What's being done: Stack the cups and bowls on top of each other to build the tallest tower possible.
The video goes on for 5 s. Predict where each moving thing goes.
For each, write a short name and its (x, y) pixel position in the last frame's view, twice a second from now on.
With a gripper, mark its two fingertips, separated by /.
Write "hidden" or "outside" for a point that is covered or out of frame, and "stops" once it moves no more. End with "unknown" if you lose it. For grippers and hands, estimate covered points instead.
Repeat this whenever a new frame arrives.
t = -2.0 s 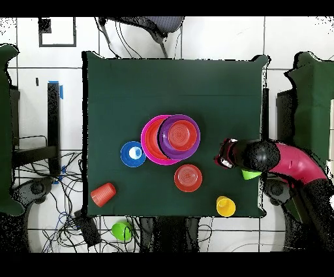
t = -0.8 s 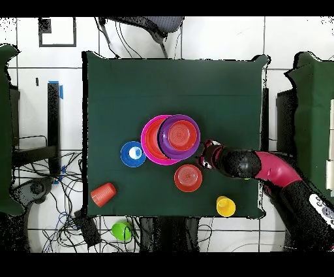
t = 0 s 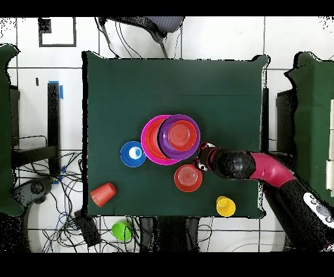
small red bowl: (188, 178) (188, 178) (188, 178) (188, 178) (188, 178) (192, 177) (196, 177) (200, 184) (201, 187) (202, 186) (209, 180)
gripper: (190, 159)/(194, 150) (188, 164)/(191, 155) (190, 171)/(192, 162) (191, 174)/(193, 164) (195, 176)/(197, 166) (201, 177)/(203, 168) (203, 179)/(205, 169) (204, 179)/(205, 173) (206, 178)/(206, 177) (207, 178)/(207, 177) (214, 171)/(214, 171)

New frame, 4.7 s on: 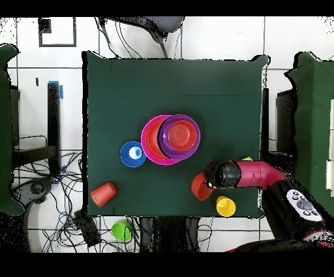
small red bowl: (202, 186) (213, 176) (218, 166) (214, 155) (211, 147) (207, 135) (201, 125) hidden hidden hidden (192, 132)
gripper: (208, 177)/(208, 176) (220, 166)/(220, 166) (227, 155)/(227, 155) (223, 145)/(223, 145) (218, 137)/(218, 137) (219, 123)/(219, 123) (209, 106)/(209, 106) (193, 97)/(193, 97) (188, 106)/(188, 106) (193, 112)/(193, 112) (200, 117)/(200, 117)

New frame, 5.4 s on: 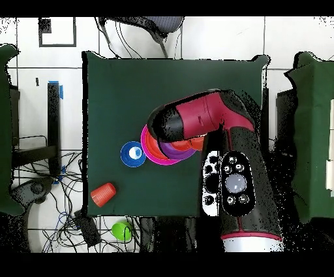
small red bowl: (198, 134) (203, 137) (202, 140) hidden hidden hidden hidden (180, 143) (179, 143) stops
small red bowl: (182, 135) (182, 135) hidden (182, 135) (182, 135) (182, 135) (182, 136) (182, 138) (182, 139) (182, 140) (181, 142)
gripper: (207, 120)/(207, 120) (212, 123)/(212, 123) (210, 126)/(210, 126) (204, 130)/(204, 130) (205, 129)/(205, 129) (206, 133)/(206, 133) (203, 134)/(203, 134) (198, 133)/(198, 133) (195, 132)/(195, 132) (194, 133)/(194, 133) (194, 134)/(194, 134)

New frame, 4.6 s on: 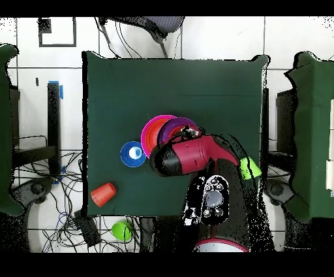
small red bowl: (178, 143) (177, 145) (176, 146) (176, 147) (176, 147) (176, 148) (174, 149) (173, 149) (173, 148) (172, 146) (170, 145)
small red bowl: (182, 141) (181, 143) (180, 144) (180, 145) (179, 146) (179, 146) (176, 148) (175, 149) (175, 148) (173, 146) (172, 145)
purple bowl: (178, 140) (178, 141) (178, 143) (178, 144) (178, 145) (177, 145) (175, 147) (174, 148) stops
gripper: (194, 133)/(194, 133) (193, 135)/(193, 135) (189, 137)/(189, 137) (187, 137)/(187, 137) (187, 137)/(187, 137) (187, 138)/(187, 138) (183, 140)/(183, 140) (181, 141)/(181, 141) (180, 139)/(180, 139) (178, 133)/(178, 133) (177, 134)/(177, 134)

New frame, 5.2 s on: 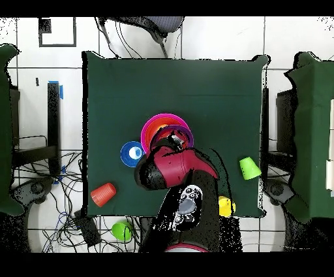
small red bowl: (170, 145) (169, 145) (168, 144) (167, 144) (165, 144) (162, 142) (161, 142) (160, 142) (159, 141) (158, 137) (159, 135)
small red bowl: (171, 145) (170, 145) (169, 145) (168, 145) (166, 145) (164, 143) (162, 143) (161, 143) (160, 142) (159, 138) (159, 135)
purple bowl: (172, 147) (171, 147) (171, 147) (170, 147) (168, 147) (166, 145) (164, 145) (163, 145) (162, 144) (161, 140) (161, 138)
large red bowl: (165, 138) (165, 138) (165, 138) (165, 138) (165, 137) (163, 135) (162, 134) (162, 133) (162, 133) (160, 130) (160, 128)
large pink bowl: (165, 138) (165, 138) (165, 138) (165, 138) (165, 137) (163, 134) (162, 133) (162, 133) (162, 132) (160, 129) (160, 127)
yellow cup: (165, 134) (165, 134) (165, 134) (165, 134) (163, 133) (162, 132) (161, 131) (161, 131) (160, 130) (159, 127) hidden
gripper: (177, 134)/(177, 134) (177, 134)/(177, 134) (175, 134)/(175, 134) (175, 134)/(175, 134) (173, 133)/(173, 133) (169, 131)/(169, 131) (166, 130)/(166, 130) (166, 130)/(166, 130) (165, 129)/(165, 129) (163, 126)/(163, 126) (165, 123)/(165, 123)

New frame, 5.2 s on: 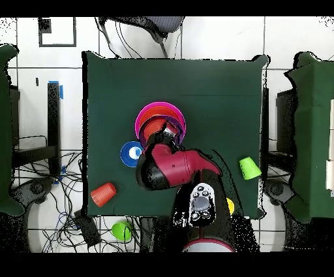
small red bowl: (159, 134) (160, 130) (160, 128) (160, 126) (160, 124) (159, 121) (157, 117) (156, 114) (154, 111) (153, 108) (152, 104)
small red bowl: (160, 134) (160, 131) (160, 129) (160, 126) (160, 124) (159, 122) (157, 118) (156, 115) (154, 112) (153, 109) (152, 105)
purple bowl: (161, 137) (162, 133) (162, 131) (162, 128) (162, 126) (161, 124) (159, 120) (158, 117) (156, 114) (155, 111) (153, 107)
large red bowl: (160, 128) (160, 124) (160, 122) (160, 120) (159, 119) (158, 116) (157, 113) (155, 110) (154, 107) (152, 104) (150, 101)
large pink bowl: (160, 127) (160, 124) (160, 122) (160, 120) (159, 118) (158, 116) (157, 112) (155, 109) (154, 106) (152, 103) (150, 100)
gripper: (166, 123)/(166, 123) (169, 120)/(169, 120) (168, 117)/(168, 117) (168, 114)/(168, 114) (167, 113)/(167, 113) (165, 110)/(165, 110) (164, 106)/(164, 106) (164, 103)/(164, 103) (163, 100)/(163, 100) (161, 97)/(161, 97) (160, 94)/(160, 94)

